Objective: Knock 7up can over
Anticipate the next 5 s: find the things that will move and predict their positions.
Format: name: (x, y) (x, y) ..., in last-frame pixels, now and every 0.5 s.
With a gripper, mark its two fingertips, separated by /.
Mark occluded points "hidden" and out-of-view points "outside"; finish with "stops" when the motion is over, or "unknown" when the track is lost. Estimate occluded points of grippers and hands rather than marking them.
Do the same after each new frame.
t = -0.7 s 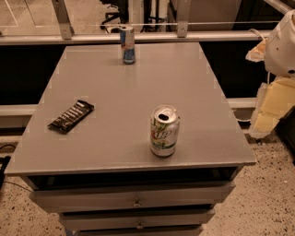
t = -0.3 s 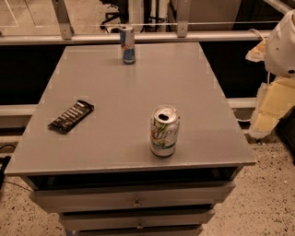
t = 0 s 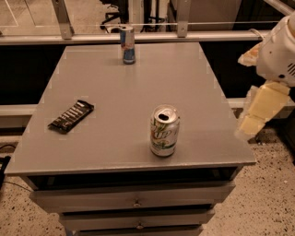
7up can: (165, 130) (165, 130) (165, 130) (165, 130) (165, 130) (162, 127) (159, 124) (153, 110) (148, 99) (150, 98) (150, 98)
robot gripper: (241, 136)/(239, 61) (218, 139)/(225, 68) (201, 142)/(212, 74) (188, 144)/(199, 80) (175, 146)/(187, 87) (164, 136)/(179, 81) (152, 127)/(171, 75) (144, 109)/(167, 60) (140, 98)/(165, 52) (161, 100)/(185, 51) (188, 102)/(209, 51)

